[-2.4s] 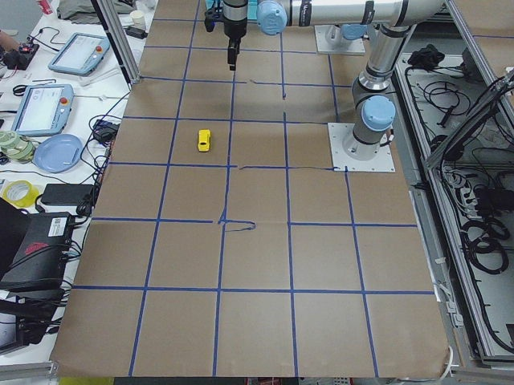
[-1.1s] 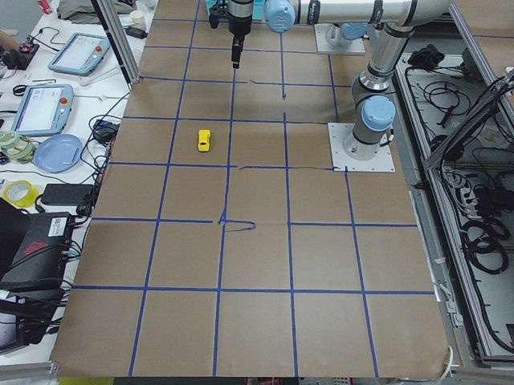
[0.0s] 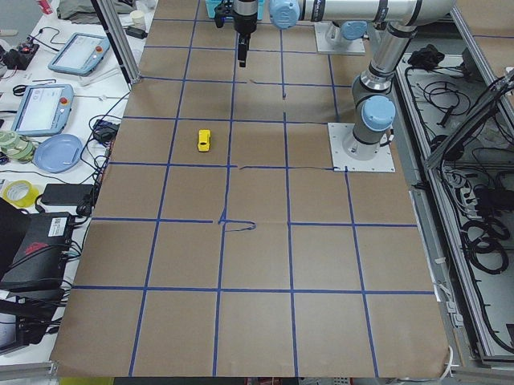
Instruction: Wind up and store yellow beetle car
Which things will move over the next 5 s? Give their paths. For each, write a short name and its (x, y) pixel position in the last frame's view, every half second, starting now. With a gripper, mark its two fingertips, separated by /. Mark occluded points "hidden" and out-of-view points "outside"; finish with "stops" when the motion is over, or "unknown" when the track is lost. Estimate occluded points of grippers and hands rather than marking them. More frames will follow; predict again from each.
robot's left gripper: (243, 68)/(246, 52) (248, 68)/(251, 53) (248, 68)/(251, 53) (247, 70)/(249, 55) (242, 78)/(234, 62) (239, 90)/(220, 79) (231, 104)/(208, 100) (218, 118)/(196, 116) (217, 131)/(197, 130) (215, 136)/(195, 135) (212, 137)/(198, 137)

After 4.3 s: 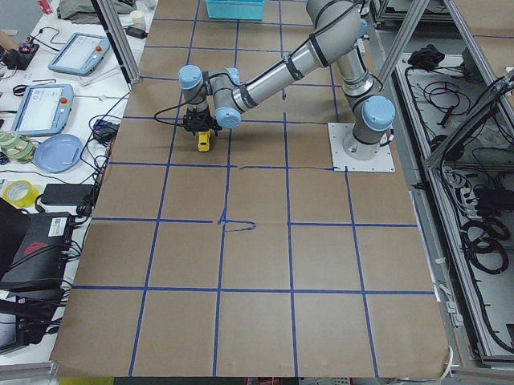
yellow toy beetle car: (204, 140) (204, 141) (203, 138) (200, 126) (202, 117) (207, 113) (207, 118) (206, 128) (205, 139) (208, 126) (211, 113)
robot's left gripper: (216, 135)/(196, 134) (214, 136)/(195, 136) (209, 139)/(200, 139) (202, 126)/(193, 126) (208, 108)/(199, 108) (211, 109)/(203, 108) (212, 114)/(203, 113) (210, 123)/(202, 123) (210, 137)/(201, 137) (209, 147)/(200, 146) (210, 142)/(191, 139)

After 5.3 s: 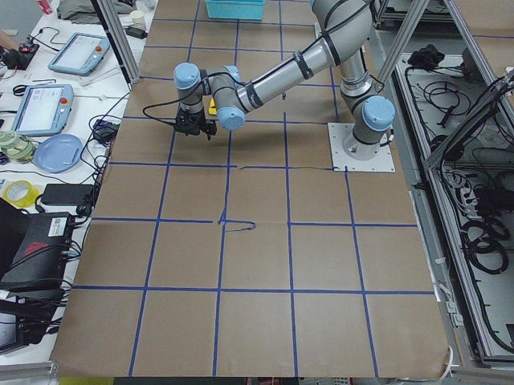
yellow toy beetle car: (213, 106) (230, 49) hidden hidden hidden hidden hidden hidden hidden hidden hidden
robot's left gripper: (209, 139)/(189, 135) (206, 140)/(187, 130) (203, 136)/(191, 122) (208, 110)/(200, 95) (214, 87)/(211, 71) (230, 81)/(230, 64) (234, 83)/(235, 67) (235, 83)/(236, 67) (234, 85)/(235, 69) (237, 83)/(237, 67) (239, 81)/(240, 65)
robot's right gripper: outside outside outside outside outside (241, 10)/outside (253, 24)/(247, 12) (250, 25)/(242, 13) (248, 21)/(237, 12) (245, 18)/(230, 14) (244, 18)/(229, 20)

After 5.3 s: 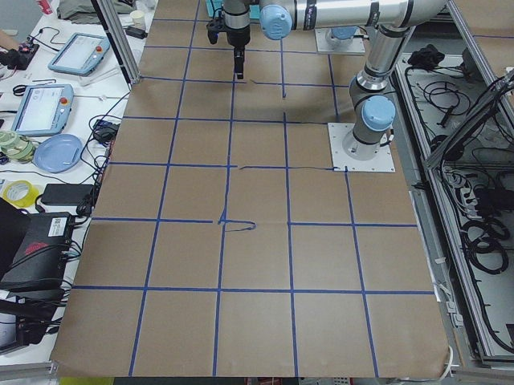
robot's right gripper: (245, 18)/(230, 20) (246, 22)/(231, 24) (245, 25)/(234, 27) (242, 24)/(235, 24) (235, 9)/(228, 9) outside outside outside (246, 2)/(239, 2) (248, 2)/(238, 2) outside

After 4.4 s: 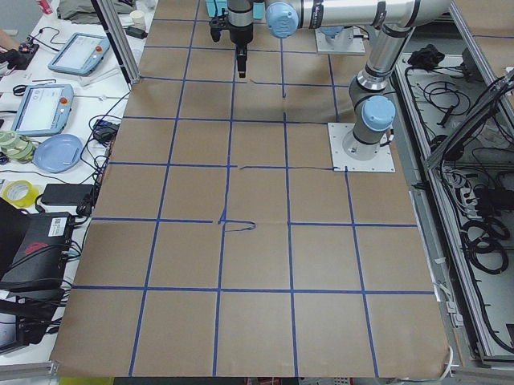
robot's left gripper: (243, 78)/(243, 62) (243, 78)/(243, 62) (241, 81)/(241, 65) (243, 80)/(243, 64) (244, 81)/(244, 65) (245, 80)/(245, 64) (246, 80)/(246, 64) (250, 76)/(250, 60) (253, 73)/(253, 57) stops
robot's right gripper: (247, 2)/(239, 2) outside outside outside outside outside outside outside outside stops

